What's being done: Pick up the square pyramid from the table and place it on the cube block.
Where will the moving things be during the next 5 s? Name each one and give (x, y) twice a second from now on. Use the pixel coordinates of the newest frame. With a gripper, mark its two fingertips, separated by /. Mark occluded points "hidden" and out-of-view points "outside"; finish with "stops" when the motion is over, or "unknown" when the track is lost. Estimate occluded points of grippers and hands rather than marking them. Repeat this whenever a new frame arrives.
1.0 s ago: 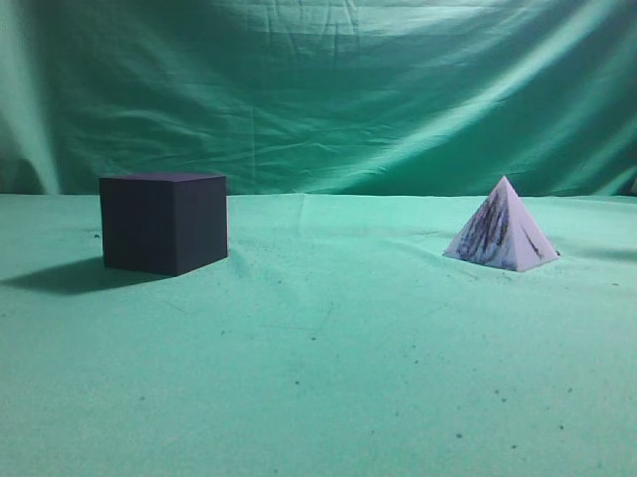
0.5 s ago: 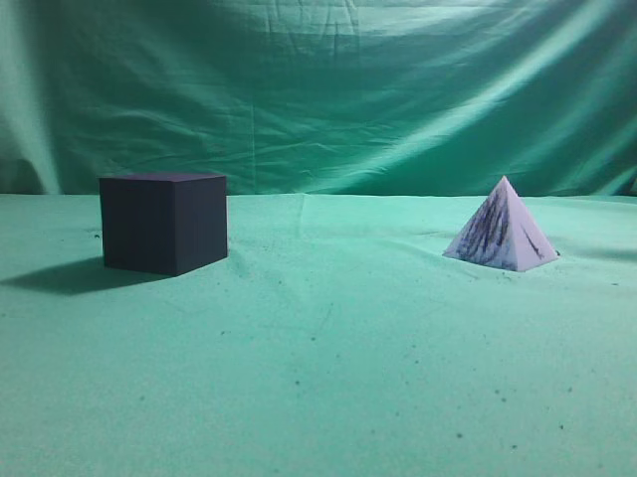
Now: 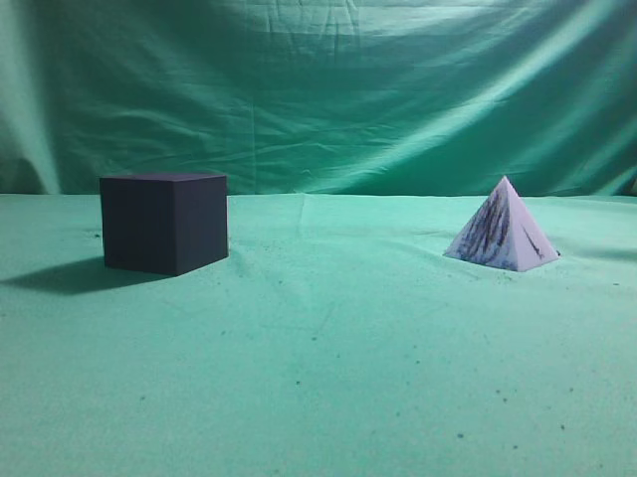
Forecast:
white marbled square pyramid: (503, 234) (503, 234) (503, 234) (503, 234) (503, 234) (503, 234) (452, 175) (363, 71) (275, 32) (193, 130) (178, 141)
black two-finger gripper: outside outside outside outside (474, 194)/(563, 189) (474, 239)/(544, 227) (425, 196)/(486, 184) (336, 85)/(397, 76) (248, 44)/(309, 36) (163, 149)/(222, 144) (146, 160)/(207, 156)

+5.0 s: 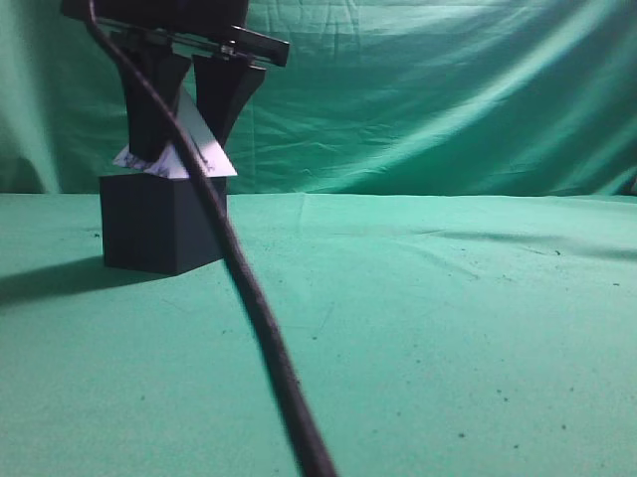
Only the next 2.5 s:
black two-finger gripper: (145, 160)/(207, 156) (120, 143)/(222, 145) outside outside outside outside

